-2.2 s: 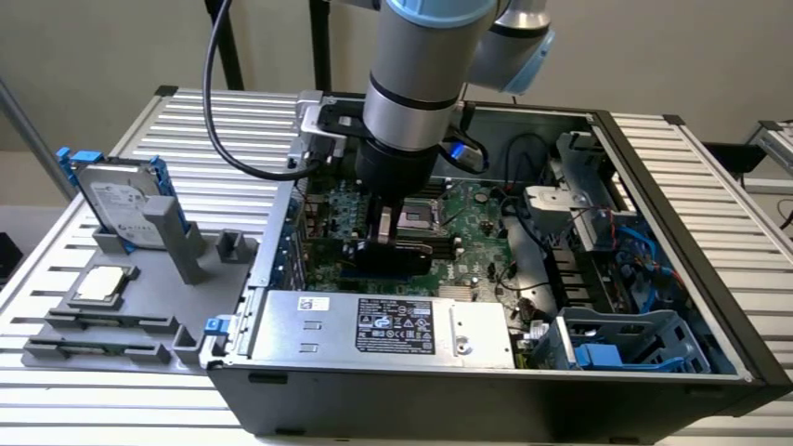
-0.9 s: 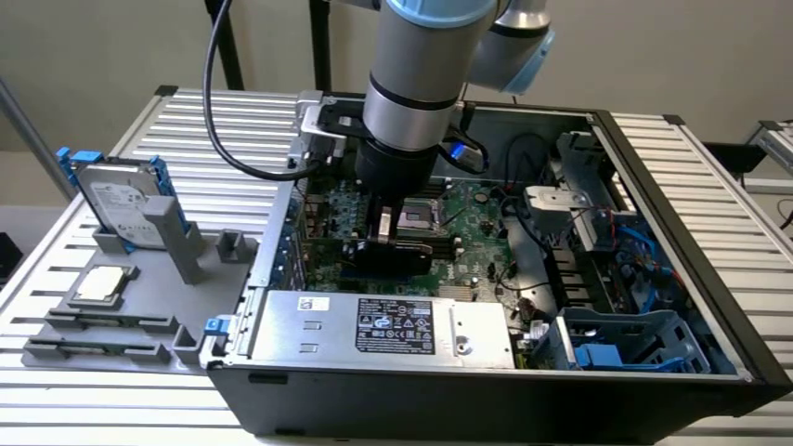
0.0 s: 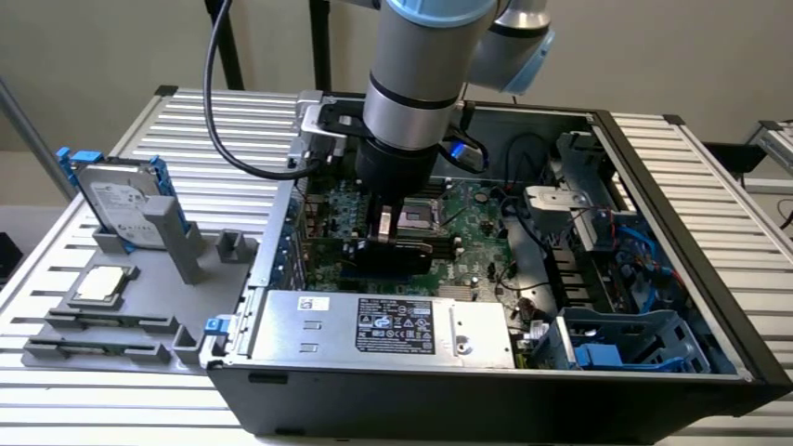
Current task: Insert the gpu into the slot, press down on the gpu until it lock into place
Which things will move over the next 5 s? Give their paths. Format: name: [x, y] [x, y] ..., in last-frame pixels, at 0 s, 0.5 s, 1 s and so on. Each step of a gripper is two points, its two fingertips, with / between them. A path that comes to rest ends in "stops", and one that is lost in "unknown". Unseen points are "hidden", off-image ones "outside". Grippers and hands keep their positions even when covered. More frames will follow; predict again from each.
gripper: [373, 244]/[372, 254] [373, 244]/[372, 254] [373, 244]/[372, 254] [373, 241]/[372, 257] [373, 232]/[372, 252] [374, 222]/[373, 238] [373, 228]/[373, 230] stops

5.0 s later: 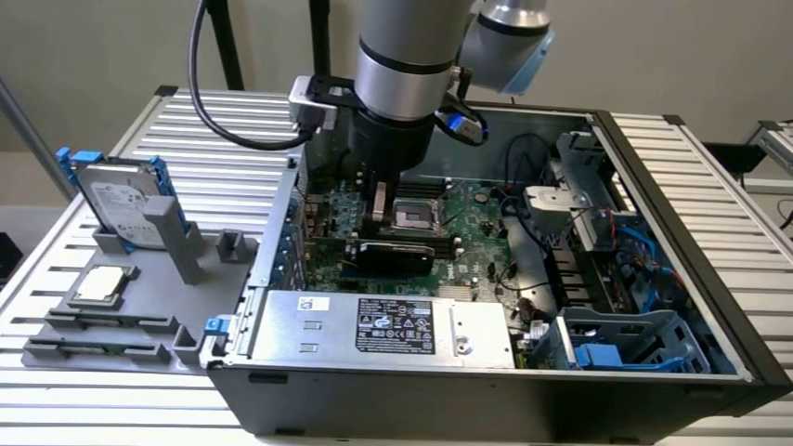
gripper: [370, 229]/[370, 230] [369, 233]/[369, 233] [371, 237]/[371, 238] [371, 240]/[371, 241] [371, 234]/[371, 235] [365, 231]/[365, 232] [360, 231]/[360, 232] [354, 231]/[354, 232] [347, 231]/[347, 232] [340, 231]/[340, 231] [335, 232]/[335, 232]

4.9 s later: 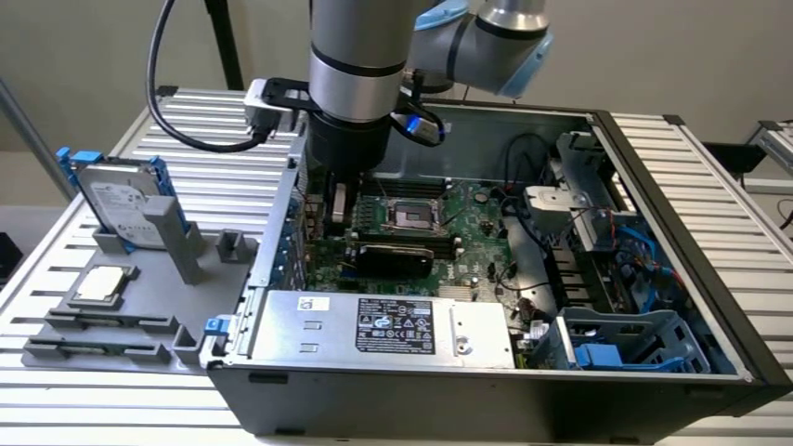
gripper: [336, 231]/[335, 232] [332, 234]/[332, 234] [329, 234]/[329, 235] [326, 232]/[326, 232] [323, 230]/[323, 230] [318, 228]/[318, 228] [314, 226]/[314, 226] stops

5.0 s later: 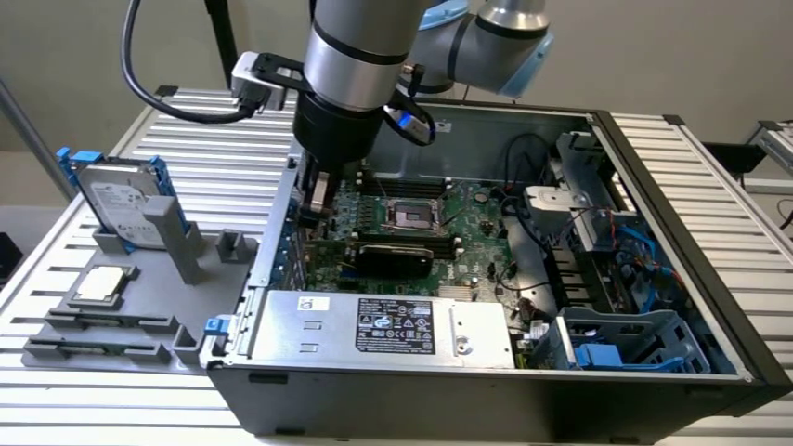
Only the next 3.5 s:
gripper: [308, 224]/[308, 224] [306, 223]/[306, 223] [306, 223]/[306, 223] [307, 222]/[306, 223] [311, 218]/[311, 219] [325, 221]/[325, 222] [342, 224]/[342, 225] [358, 226]/[358, 226]

